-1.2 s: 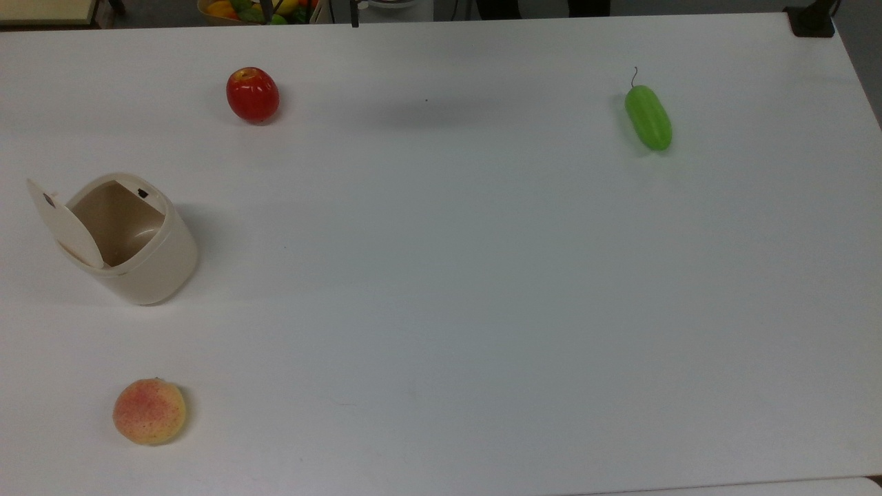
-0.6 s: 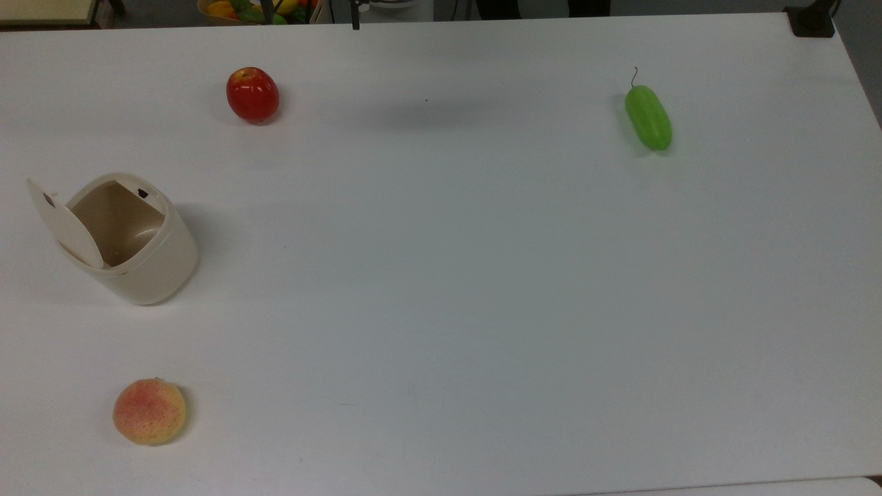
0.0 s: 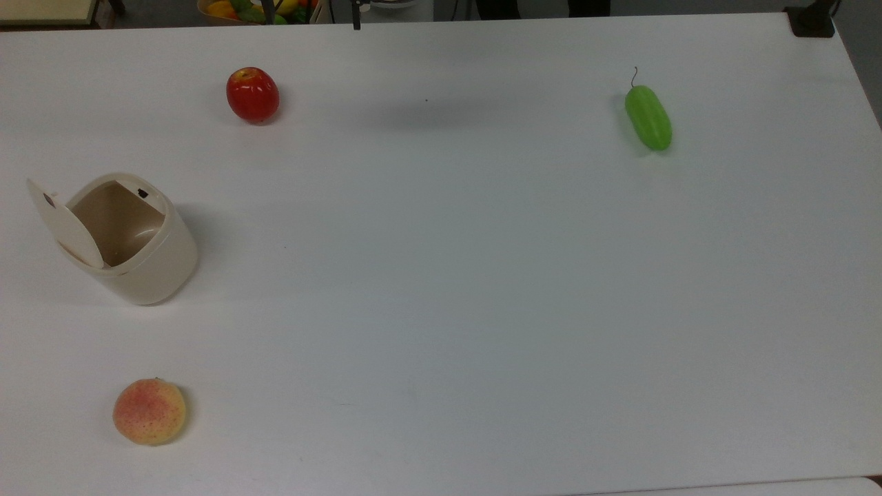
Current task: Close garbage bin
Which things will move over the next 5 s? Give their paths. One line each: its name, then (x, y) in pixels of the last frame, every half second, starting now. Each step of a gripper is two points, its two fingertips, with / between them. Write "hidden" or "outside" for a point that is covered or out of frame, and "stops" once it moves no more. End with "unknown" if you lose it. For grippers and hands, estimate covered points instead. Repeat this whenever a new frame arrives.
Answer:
cream garbage bin lid: (66, 225) (66, 225) (66, 225) (66, 225) (66, 225) (66, 225) (66, 225) (66, 225) (73, 224) (92, 219) (103, 220)
gripper: (274, 18)/(353, 23) (283, 23)/(346, 27) (315, 31)/(317, 31) (303, 49)/(304, 49) (201, 95)/(202, 95) (95, 147)/(96, 147) (29, 189)/(29, 189) (13, 205)/(13, 206) (42, 206)/(43, 206) (87, 191)/(88, 191) (110, 192)/(111, 192)

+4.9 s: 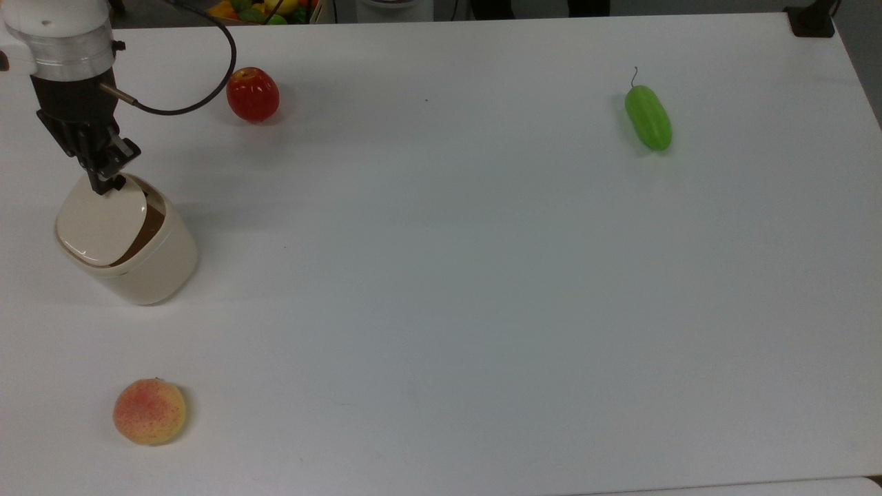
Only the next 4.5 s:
gripper: (104, 190)/(104, 190) (125, 200)/(126, 201) (126, 201)/(126, 201) (126, 202)/(127, 202) (127, 202)/(127, 202) (119, 200)/(120, 200) (214, 172)/(214, 172) (343, 103)/(344, 103) (349, 44)/(355, 44) (301, 32)/(374, 35)

